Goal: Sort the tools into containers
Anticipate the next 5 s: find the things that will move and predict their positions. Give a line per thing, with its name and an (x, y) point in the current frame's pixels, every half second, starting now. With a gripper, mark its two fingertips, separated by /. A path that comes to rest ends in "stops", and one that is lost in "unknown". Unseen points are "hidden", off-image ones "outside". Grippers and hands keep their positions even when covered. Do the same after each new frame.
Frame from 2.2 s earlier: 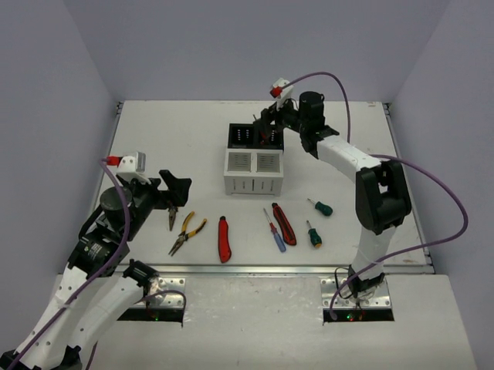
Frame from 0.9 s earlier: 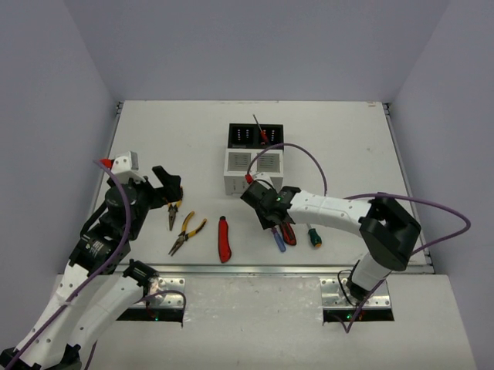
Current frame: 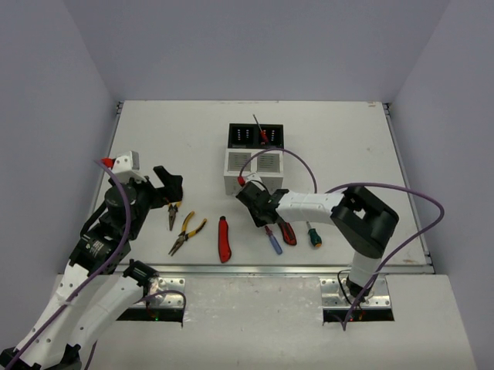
blue and red screwdriver: (272, 237) (276, 205) (277, 140) (270, 126) (271, 135) stops
stubby green screwdriver: hidden hidden (322, 208) (322, 208) (322, 208) (322, 208) (322, 208) (321, 206) (293, 165) (241, 117) (240, 132)
robot's right gripper: (261, 219)/(261, 219) (257, 197)/(257, 197) (269, 104)/(269, 104) (265, 108)/(265, 108) (264, 127)/(286, 116) (298, 134)/(326, 130) (315, 210)/(335, 203) (320, 211)/(326, 209) (284, 155)/(289, 152) (238, 121)/(243, 118) (231, 130)/(246, 122)

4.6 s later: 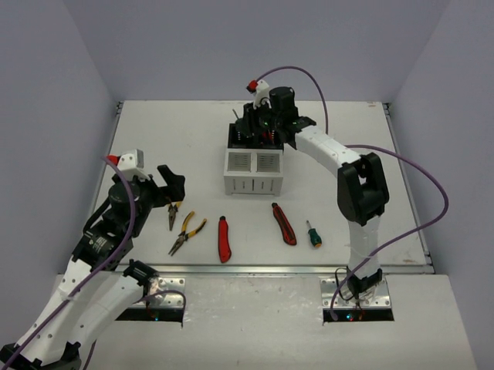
stubby green screwdriver: (240, 123) (240, 136) (240, 141) stops
stubby green screwdriver with orange cap: (314, 235) (314, 235) (314, 235) (314, 235) (313, 236) (307, 222) (265, 148) (243, 124) (242, 134) (242, 139) (242, 140)
robot's right gripper: (238, 127)/(243, 124) (231, 130)/(247, 120) (292, 163)/(320, 156) (307, 236)/(328, 233) (308, 239)/(313, 237) (300, 219)/(306, 218) (263, 154)/(268, 151) (236, 119)/(240, 116) (230, 134)/(245, 121) (269, 150)/(294, 141) (283, 222)/(305, 219)

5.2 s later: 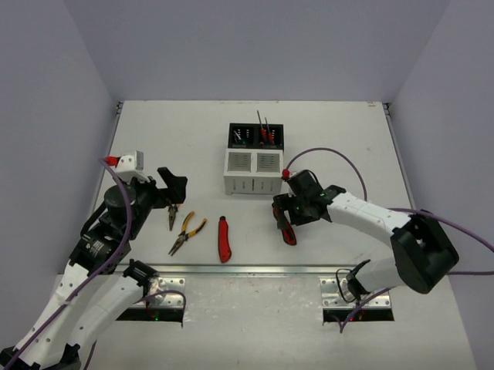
red and black utility knife: (285, 225) (285, 225) (285, 224) (287, 224) (284, 222) (277, 219) (279, 221) (290, 229) (297, 232) (307, 233) (294, 183)
robot's right gripper: (279, 226)/(299, 222) (276, 216)/(286, 213) (274, 215)/(286, 213) (281, 220)/(294, 217) (279, 217)/(286, 216) (271, 212)/(277, 211) (275, 218)/(281, 217) (290, 231)/(297, 230) (289, 224)/(300, 222) (303, 223)/(309, 223) (292, 167)/(298, 167)

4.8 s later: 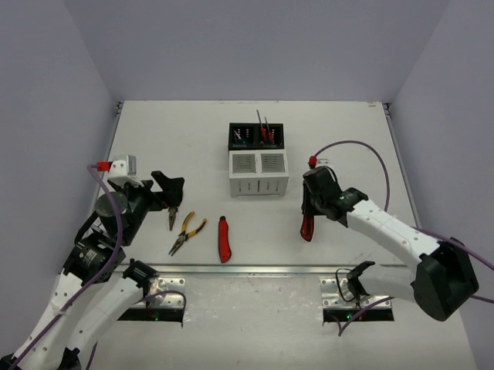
red and black utility knife: (308, 219) (280, 146) (274, 142) (271, 146) (269, 155) (267, 161) stops
red utility knife: (224, 240) (224, 240) (224, 240) (224, 240) (224, 240) (224, 240) (225, 240) (229, 241) (257, 168) (276, 137) (271, 150)
robot's left gripper: (154, 180)/(182, 179) (155, 180)/(183, 179) (161, 181)/(189, 180) (161, 181)/(190, 180) (160, 181)/(188, 180) (132, 184)/(161, 176) (140, 183)/(168, 177) (140, 182)/(169, 177) (140, 182)/(169, 177) (145, 181)/(173, 177) (149, 180)/(178, 178)
robot's right gripper: (304, 207)/(311, 207) (277, 139)/(284, 137) (267, 129)/(274, 127) (274, 152)/(280, 150) (256, 147)/(282, 138) (212, 231)/(238, 219) (216, 234)/(236, 228) (223, 234)/(230, 232) (241, 158)/(249, 156) (269, 131)/(274, 127) (261, 154)/(264, 149)

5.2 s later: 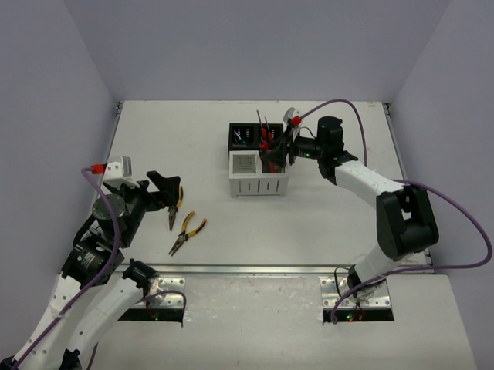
red utility knife: (269, 156) (252, 165) (252, 165) (252, 164) (254, 163) (265, 148) (270, 144) (268, 150) (267, 157) (269, 165) (269, 165)
robot's right gripper: (261, 157)/(265, 148) (261, 159)/(272, 140) (238, 167)/(248, 146) (237, 170)/(243, 156) (240, 167)/(242, 161) (247, 148)/(249, 142) (256, 141)/(258, 135) (254, 149)/(256, 143) (253, 156)/(255, 151) (259, 168)/(262, 159) (258, 165)/(266, 147)

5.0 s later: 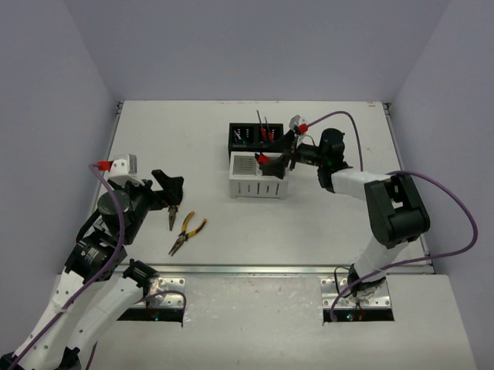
red utility knife: (269, 165) hidden hidden hidden (272, 166) (264, 166) (255, 163) stops
white two-compartment container: (259, 175) (259, 175) (260, 175) (260, 176) (260, 176) (253, 177) (247, 175) stops
yellow and black long-nose pliers: (186, 233) (186, 233) (186, 233) (186, 233) (186, 233) (186, 233) (186, 233) (186, 233) (186, 233) (189, 233) (199, 234)
robot's left gripper: (153, 180)/(182, 178) (153, 180)/(182, 178) (153, 180)/(182, 178) (153, 180)/(181, 178) (153, 180)/(182, 179) (153, 180)/(181, 179) (152, 180)/(181, 178) (157, 183)/(186, 175) (158, 198)/(176, 190) (168, 200)/(170, 198) (158, 196)/(159, 196)
robot's right gripper: (259, 167)/(266, 148) (249, 169)/(271, 153) (261, 165)/(269, 161) (270, 162)/(274, 161) (274, 165)/(277, 164) (263, 164)/(266, 163) (255, 162)/(273, 154) (270, 149)/(298, 142) (284, 198)/(309, 187) (281, 208)/(301, 194) (277, 215)/(296, 200)

